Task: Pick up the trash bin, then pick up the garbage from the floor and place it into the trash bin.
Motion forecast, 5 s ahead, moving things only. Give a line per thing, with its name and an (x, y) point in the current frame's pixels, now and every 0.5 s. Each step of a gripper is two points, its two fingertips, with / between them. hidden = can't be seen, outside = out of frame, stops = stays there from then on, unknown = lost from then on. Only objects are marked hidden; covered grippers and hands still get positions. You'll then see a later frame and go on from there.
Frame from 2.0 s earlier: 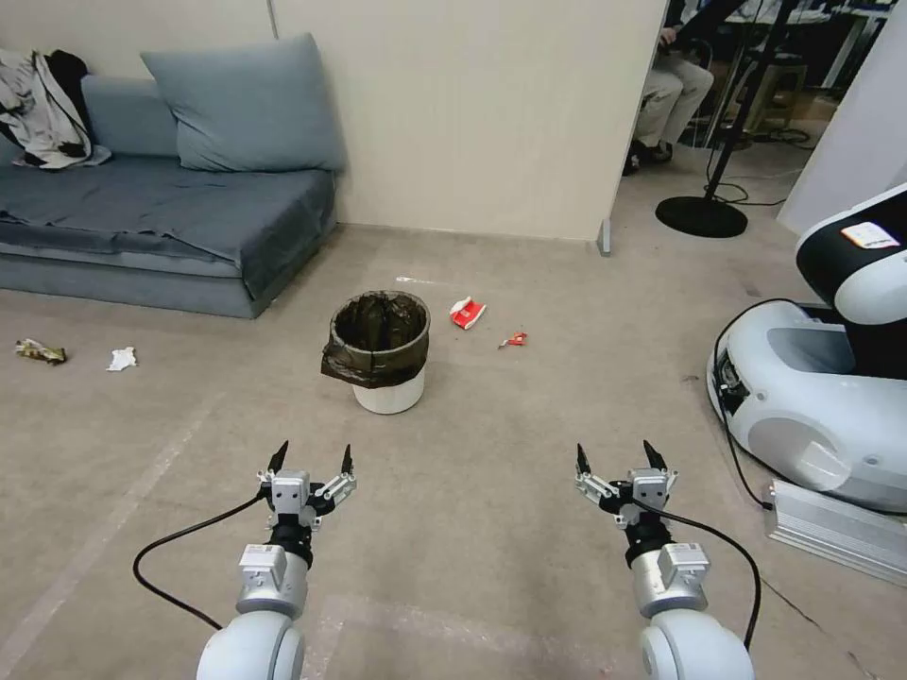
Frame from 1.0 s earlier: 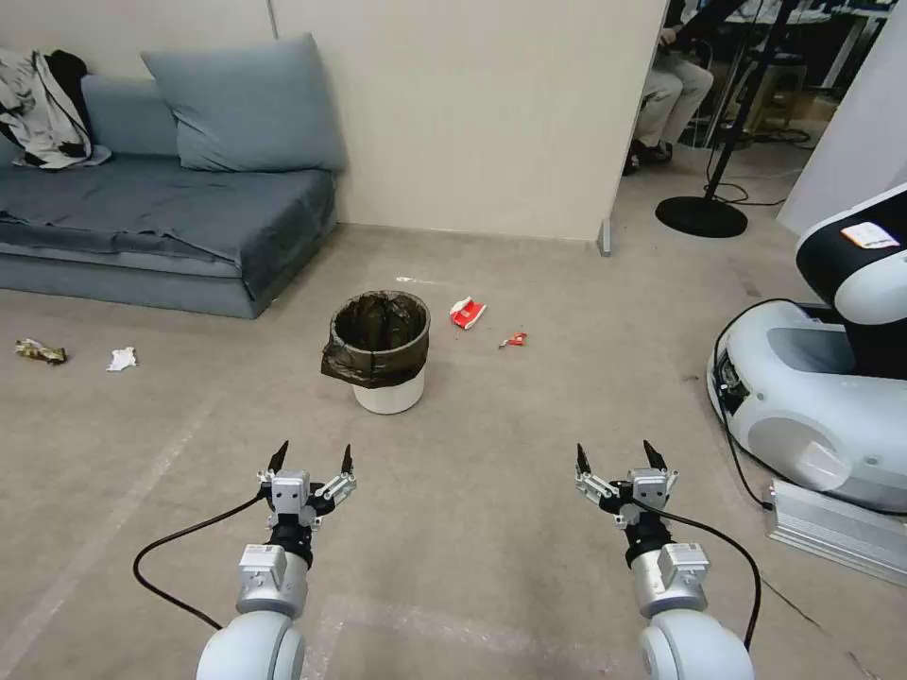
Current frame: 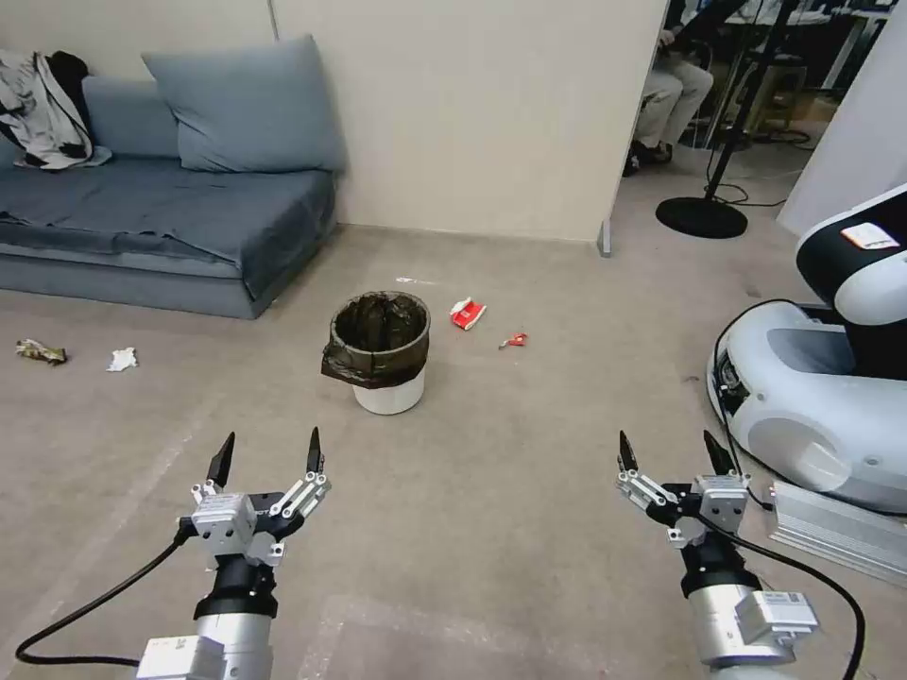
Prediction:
white trash bin with black liner: (378, 351) (378, 351) (378, 351) (378, 351) (377, 356) (374, 368) (373, 383) (370, 403) (365, 428) (360, 461) (356, 488)
small red candy wrapper: (514, 340) (514, 340) (514, 340) (514, 340) (514, 343) (515, 353) (520, 366) (522, 381) (526, 399) (531, 424) (535, 444)
robot's left gripper: (231, 441)/(316, 433) (238, 454)/(321, 447) (243, 464)/(325, 461) (243, 464)/(326, 460) (238, 460)/(321, 454) stops
robot's right gripper: (705, 432)/(622, 431) (700, 441)/(619, 440) (695, 446)/(616, 445) (695, 444)/(615, 444) (691, 444)/(612, 445) (690, 446)/(611, 447) stops

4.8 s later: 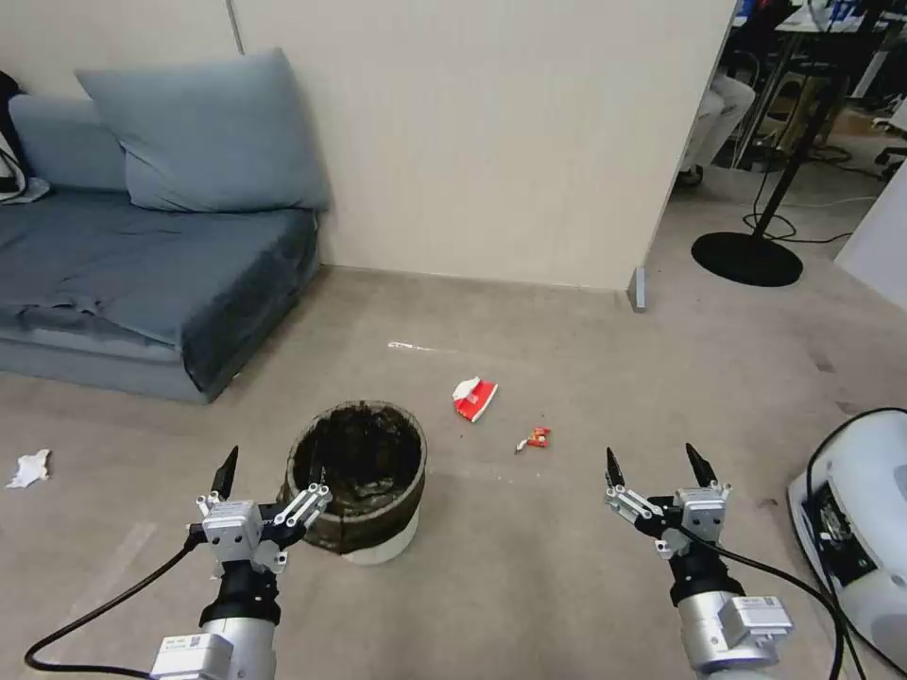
white trash bin with black liner: (357, 482) (354, 498) (351, 515) (350, 518) stops
small red candy wrapper: (534, 439) (537, 451) (539, 462) stops
robot's left gripper: (234, 457)/(318, 449) (234, 457)/(318, 449) (243, 455)/(323, 450) (253, 455)/(323, 457) (251, 470)/(314, 467) (244, 474)/(304, 470) (246, 483)/(305, 480) (260, 493)/(317, 492) (265, 500)/(321, 498) (272, 501)/(315, 499) (286, 500)/(299, 500)

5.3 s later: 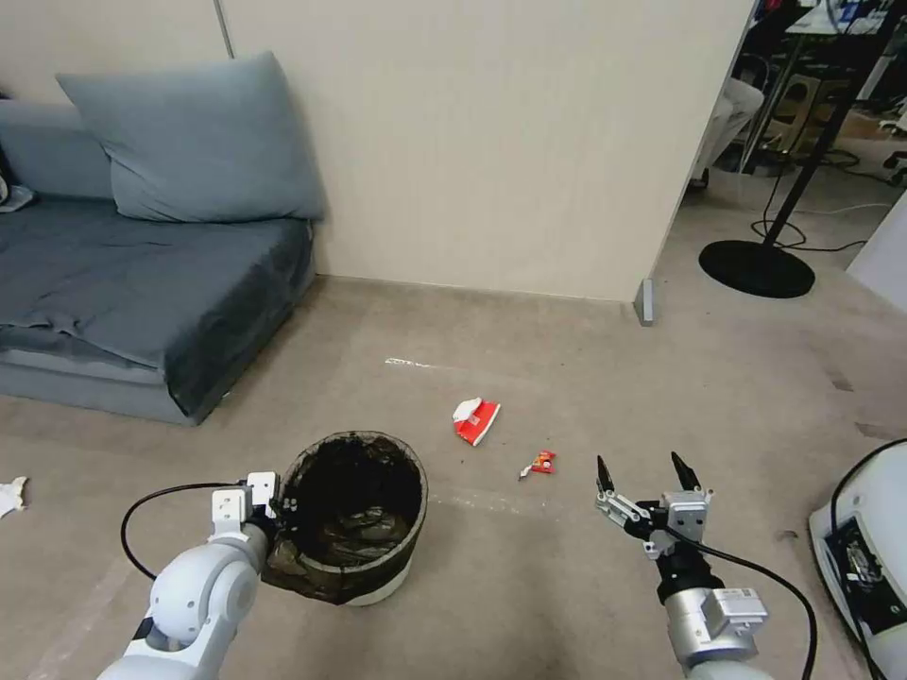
white trash bin with black liner: (349, 518) (354, 490) (350, 463) (330, 449) (330, 454) stops
small red candy wrapper: (540, 465) (540, 465) (540, 465) (540, 465) (540, 466) (540, 467) (543, 474) (545, 484) (546, 493) (548, 504) (550, 514)
robot's left gripper: (290, 498)/(294, 497) (291, 469)/(293, 469) (275, 448)/(277, 448) (249, 442)/(252, 441) (241, 447)/(244, 446) (245, 449)/(248, 448) stops
robot's right gripper: (670, 456)/(598, 458) (681, 448)/(606, 449) (688, 442)/(612, 442) (687, 441)/(611, 442) (687, 441)/(611, 442) (685, 441)/(609, 443) stops

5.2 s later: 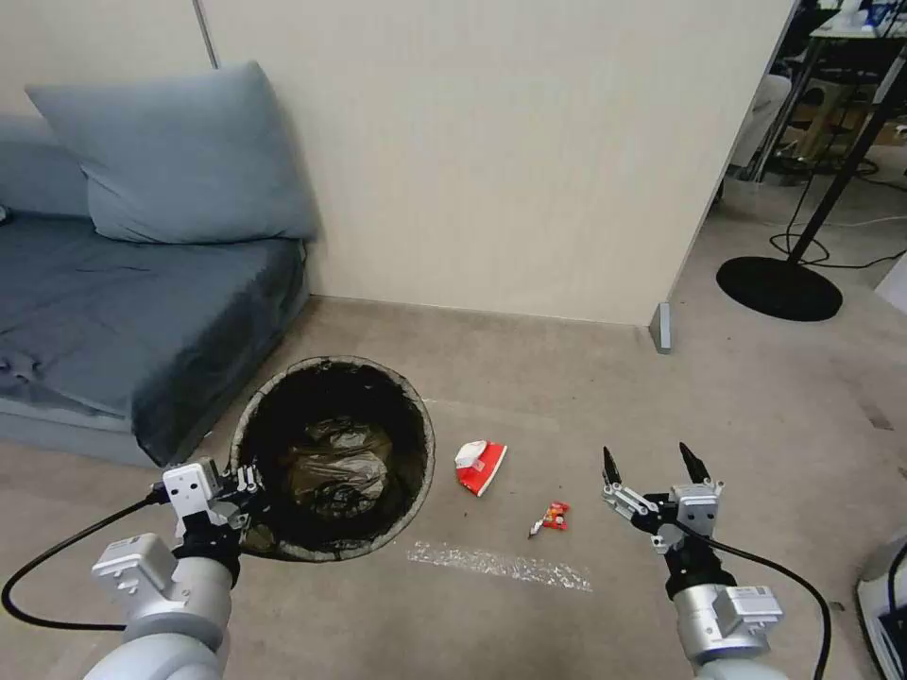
white trash bin with black liner: (332, 459) (329, 452) (323, 466) (326, 470) (325, 473) (325, 476) (325, 479) stops
robot's left gripper: (250, 447)/(253, 447) (245, 440)/(248, 439) (239, 450)/(242, 450) (241, 455)/(244, 455) (240, 458)/(243, 457) (238, 462)/(241, 461) (240, 465)/(242, 464) stops
robot's right gripper: (679, 446)/(604, 448) (675, 450)/(605, 460) (661, 478)/(603, 491) (656, 516)/(603, 528) (632, 521)/(583, 535) (608, 526)/(562, 539) (597, 526)/(551, 539) (580, 520)/(535, 532) (572, 512)/(528, 521) stops

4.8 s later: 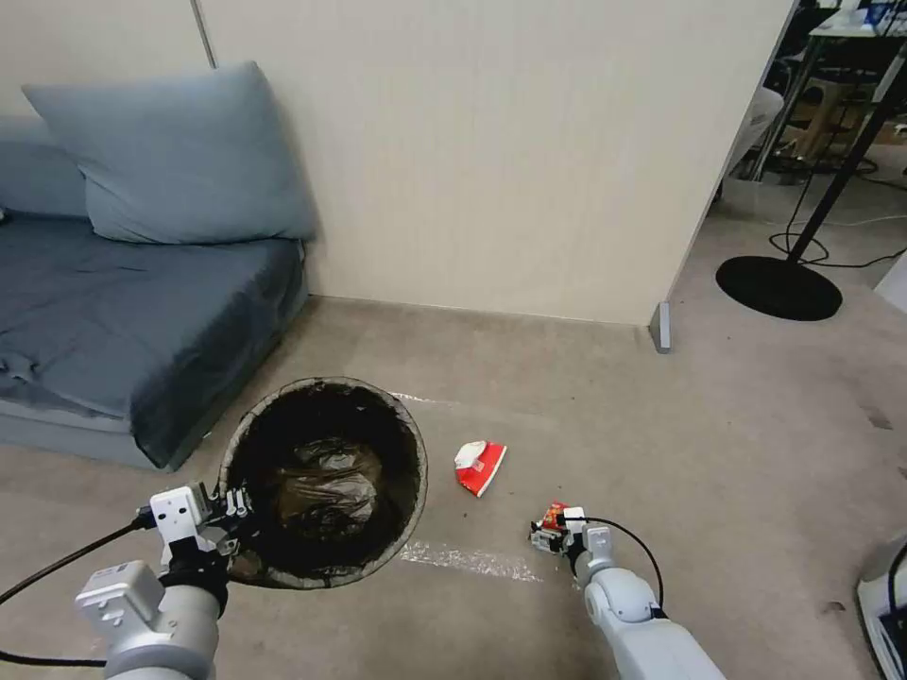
white trash bin with black liner: (323, 483) (323, 483) (323, 483) (324, 483) (326, 483) (327, 483) (328, 486) (330, 500) stops
small red candy wrapper: (551, 518) (551, 518) (551, 518) (551, 518) (549, 515) (553, 492) (551, 460) (515, 410) (419, 427) (326, 466) (314, 507)
robot's left gripper: (239, 469)/(242, 469) (239, 470)/(242, 469) (239, 470)/(242, 470) (239, 471)/(241, 470) (241, 470)/(244, 469) (241, 469)/(244, 468) (242, 471)/(245, 470) (247, 482)/(249, 481) (253, 488)/(256, 487) stops
robot's right gripper: (574, 517)/(530, 522) (574, 519)/(530, 523) (572, 519)/(529, 522) (570, 521)/(527, 523) (555, 517)/(539, 518) (549, 519)/(549, 519) (557, 467)/(557, 467) (523, 411)/(522, 411) (430, 430)/(429, 430) (328, 478)/(328, 478) (306, 499)/(303, 503)

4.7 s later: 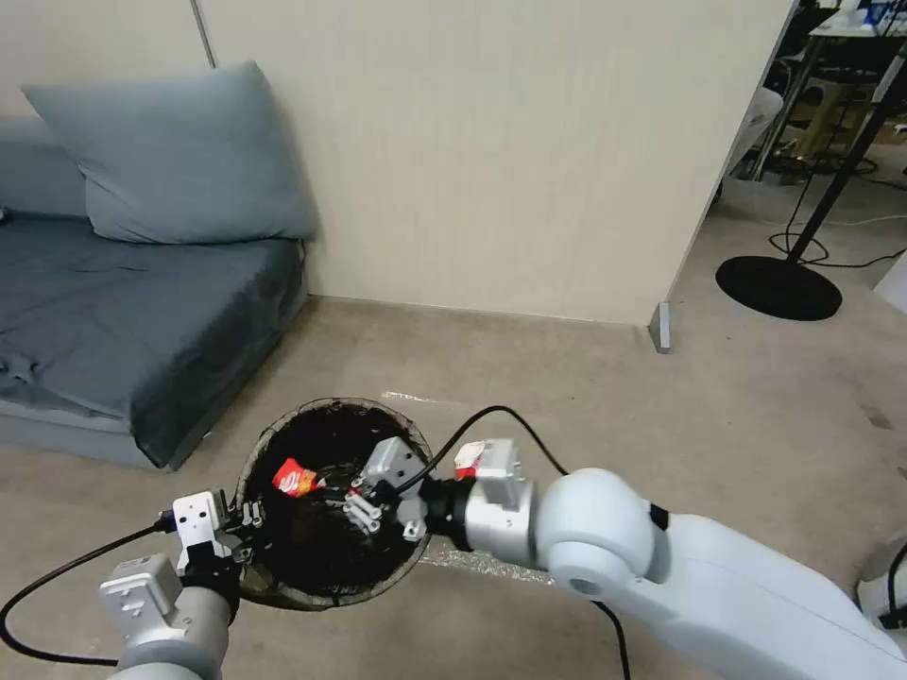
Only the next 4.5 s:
small red candy wrapper: (300, 480) (323, 525) (336, 552) hidden (359, 545) stops
robot's right gripper: (307, 493)/(306, 494) (315, 489)/(303, 508) (333, 465)/(296, 528) (344, 444)/(295, 525) (414, 385)/(362, 450) (514, 347)/(459, 386) (565, 374)/(512, 398) (556, 399)/(507, 409) (555, 429)/(510, 433) (540, 428)/(497, 431)

